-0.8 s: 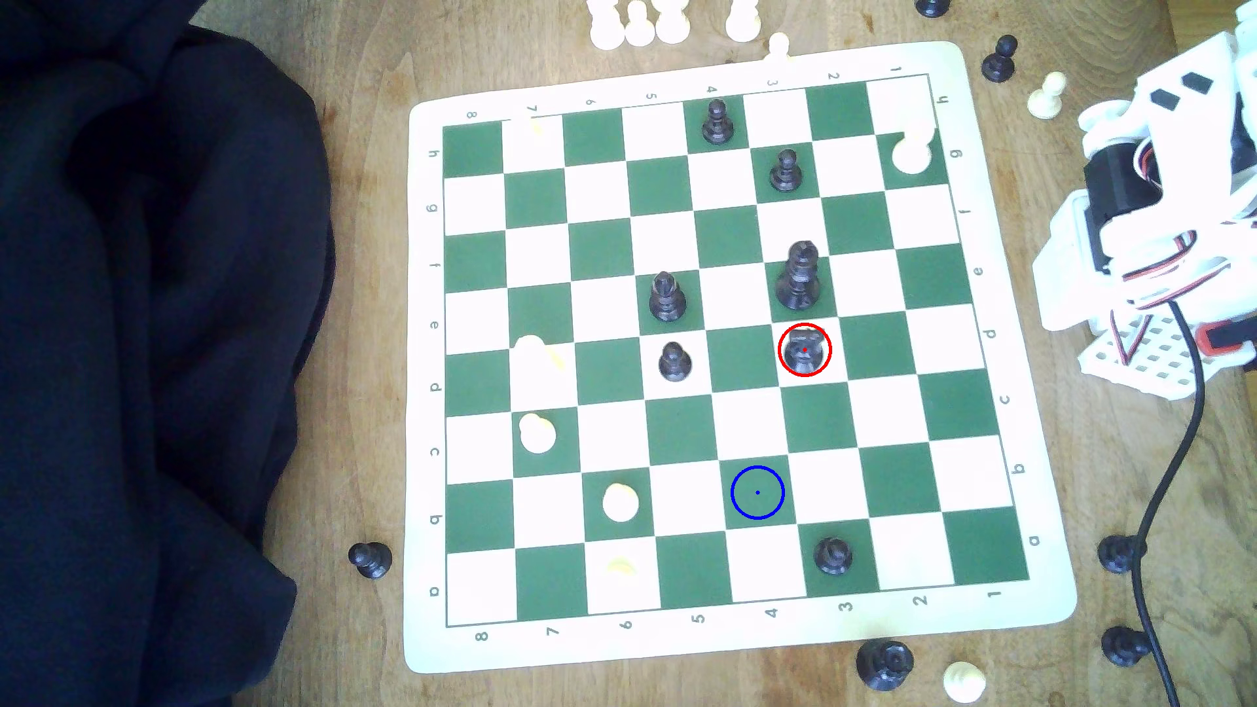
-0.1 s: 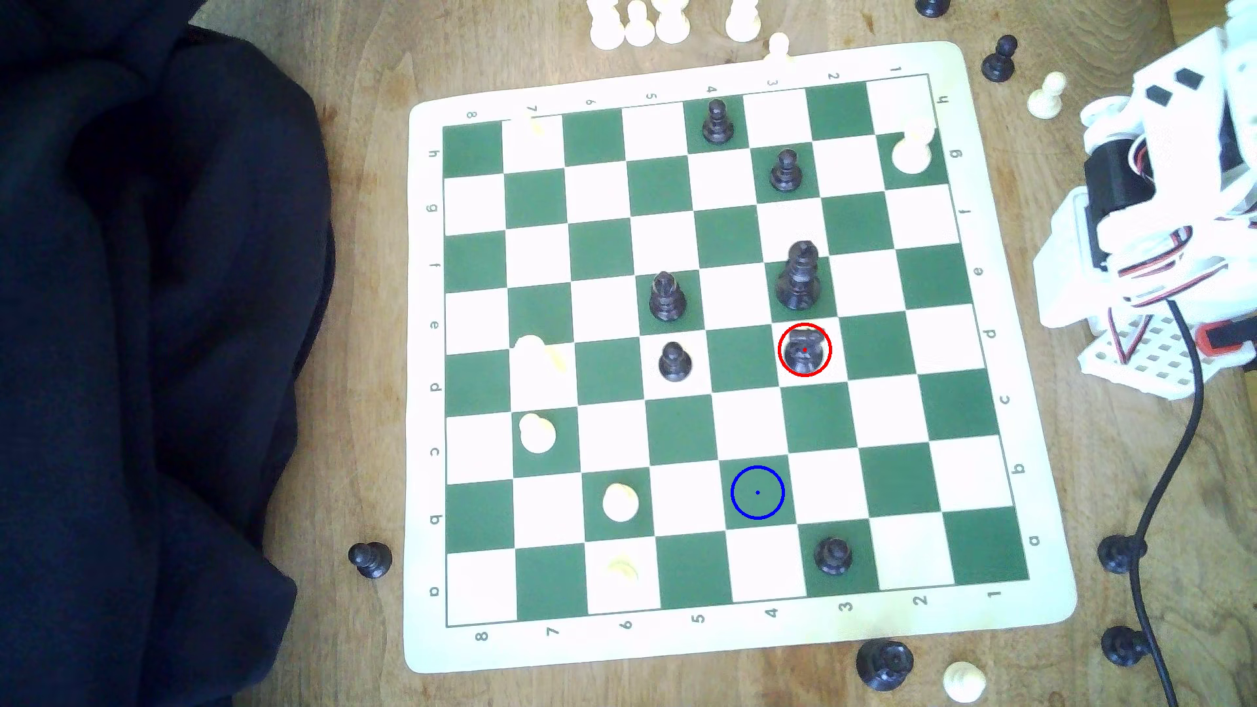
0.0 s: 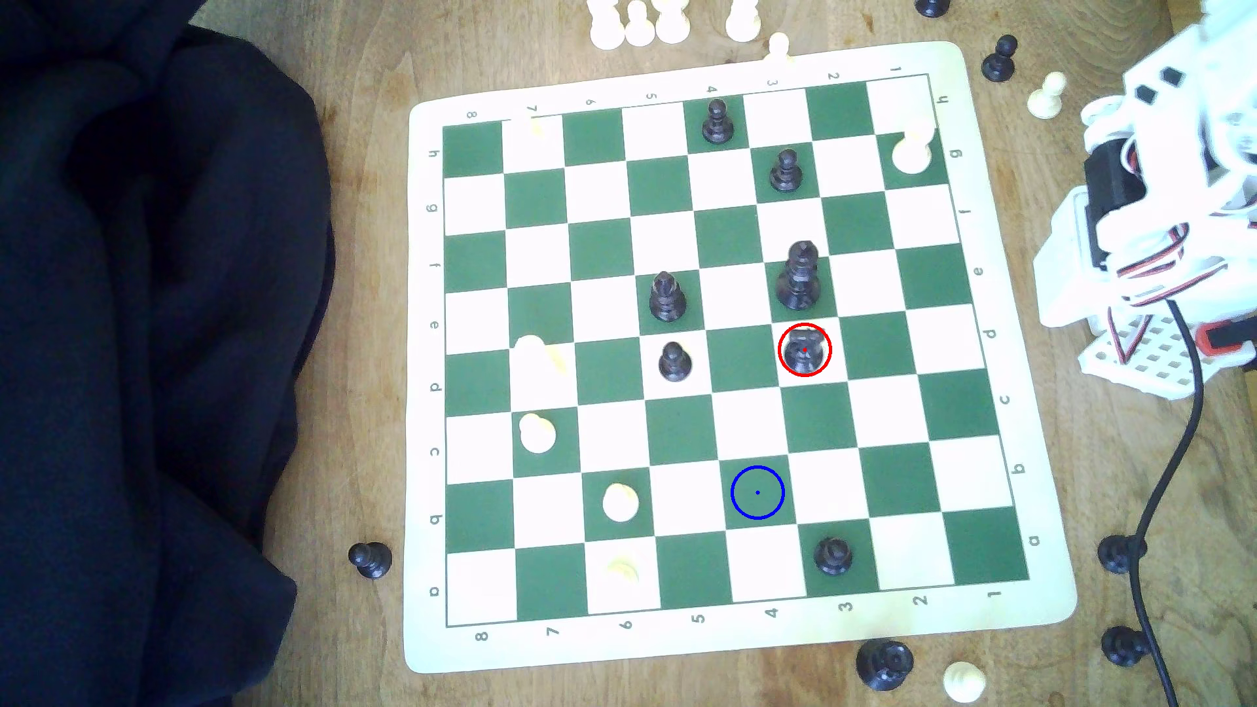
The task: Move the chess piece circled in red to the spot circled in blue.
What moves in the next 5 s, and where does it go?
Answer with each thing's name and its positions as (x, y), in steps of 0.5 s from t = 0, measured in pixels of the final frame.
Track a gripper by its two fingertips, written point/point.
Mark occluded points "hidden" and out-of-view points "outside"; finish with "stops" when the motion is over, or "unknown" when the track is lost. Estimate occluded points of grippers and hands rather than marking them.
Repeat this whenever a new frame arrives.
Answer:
black chess knight: (803, 352) (803, 352) (803, 352) (803, 352) (803, 352) (803, 352) (803, 352) (803, 352) (801, 352) (784, 430) (761, 483)
gripper: outside (806, 18)/(805, 27) (815, 164)/(817, 196) (856, 269)/(868, 315) (856, 316)/(867, 350) (834, 329)/(842, 357) (786, 324)/(794, 350) (796, 344)/(800, 358) (798, 339)/(800, 344) (776, 428)/(778, 433) (753, 489)/(754, 494)

